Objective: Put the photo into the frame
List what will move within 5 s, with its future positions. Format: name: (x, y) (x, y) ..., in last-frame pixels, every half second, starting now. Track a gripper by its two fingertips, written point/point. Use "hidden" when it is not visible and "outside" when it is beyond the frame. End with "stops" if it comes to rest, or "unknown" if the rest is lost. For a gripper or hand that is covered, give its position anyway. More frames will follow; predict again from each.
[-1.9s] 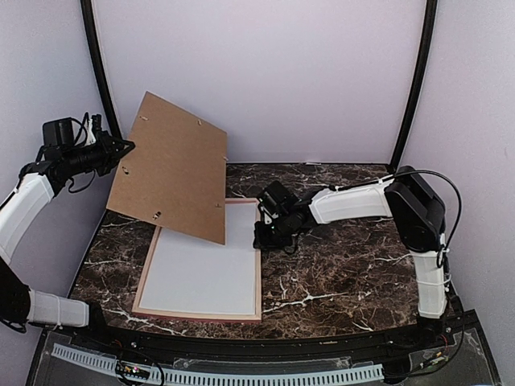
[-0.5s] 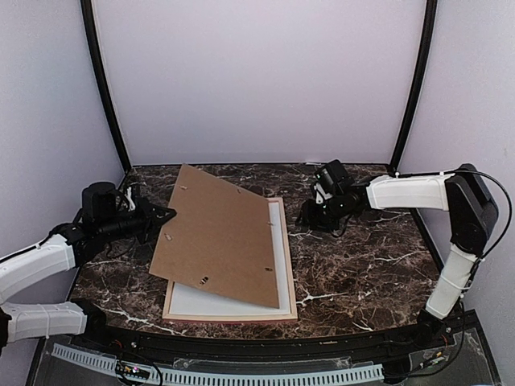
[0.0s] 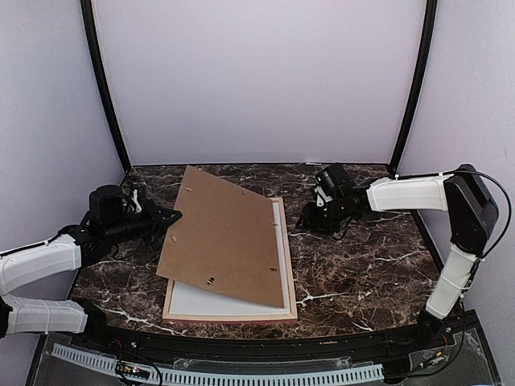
brown backing board: (225, 234) (230, 234) (231, 235) (232, 237) (233, 239) (233, 241) (234, 245) (234, 247) stops
robot's left gripper: (180, 216)/(181, 215) (185, 215)/(185, 214) (185, 218)/(186, 217) (186, 220)/(186, 219) (188, 222)/(189, 221) (188, 229)/(190, 224) (187, 239)/(193, 230) (187, 244)/(193, 235) (188, 246)/(195, 237) stops
robot's right gripper: (297, 226)/(310, 230) (298, 228)/(311, 231) (298, 229)/(311, 232) (298, 229)/(310, 232) (297, 230)/(310, 233) (295, 229)/(308, 232) (282, 219)/(297, 220) (272, 221)/(287, 220) (267, 226)/(281, 224) stops

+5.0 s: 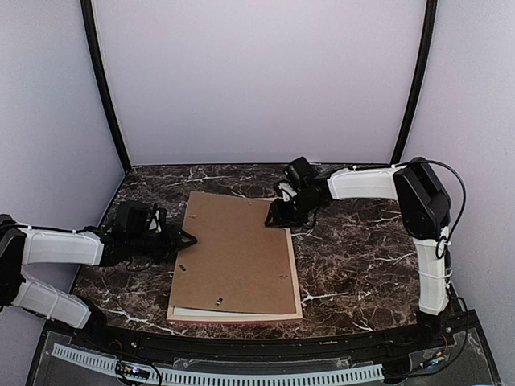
robot's left gripper: (188, 249)/(196, 240) (189, 249)/(197, 240) (189, 249)/(197, 240) (189, 250)/(197, 241) (189, 250)/(197, 241) (188, 251)/(196, 242) (188, 252)/(196, 244) (188, 254)/(197, 246) (189, 259)/(201, 249) stops
robot's right gripper: (266, 226)/(279, 227) (265, 224)/(278, 225) (267, 215)/(281, 216) (268, 223)/(283, 223) (269, 225)/(283, 227) (268, 225)/(282, 227) (269, 227)/(283, 232) (270, 223)/(284, 227) (275, 220)/(289, 223) (249, 229)/(262, 232) (247, 240)/(259, 242)

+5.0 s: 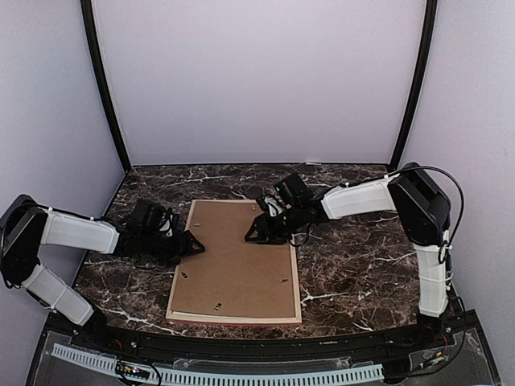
brown backing board: (237, 256) (237, 256) (237, 257) (238, 257) (239, 257) (240, 257) (245, 258) (250, 260) (254, 261) stops
wooden picture frame: (237, 257) (237, 257) (237, 257) (238, 257) (239, 257) (240, 257) (245, 258) (250, 260) (254, 261) stops
robot's left gripper: (190, 258)/(204, 249) (185, 257)/(201, 248) (177, 250)/(195, 242) (177, 240)/(197, 236) (174, 243)/(195, 241) (184, 248)/(197, 246) (194, 255)/(201, 254) (197, 254)/(203, 253) stops
robot's right gripper: (247, 240)/(259, 242) (247, 241)/(259, 243) (249, 241)/(260, 243) (257, 237)/(271, 238) (282, 230)/(301, 229) (285, 237)/(301, 236) (291, 243)/(307, 242) (293, 228)/(310, 228) (294, 232)/(310, 232) (299, 233)/(311, 232) (302, 233)/(311, 232)

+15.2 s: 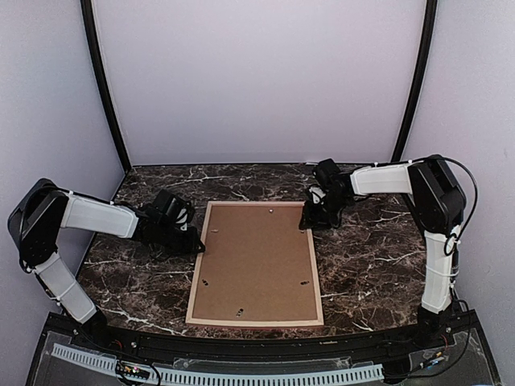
robot's right gripper: (300, 228)/(310, 229) (304, 228)/(311, 229) (305, 228)/(312, 229) (306, 228)/(311, 229) (303, 226)/(314, 228) (311, 240)/(325, 242) (306, 272)/(325, 272) (302, 279)/(321, 277) (300, 282)/(319, 277) (303, 284)/(319, 279) (307, 286)/(320, 280)

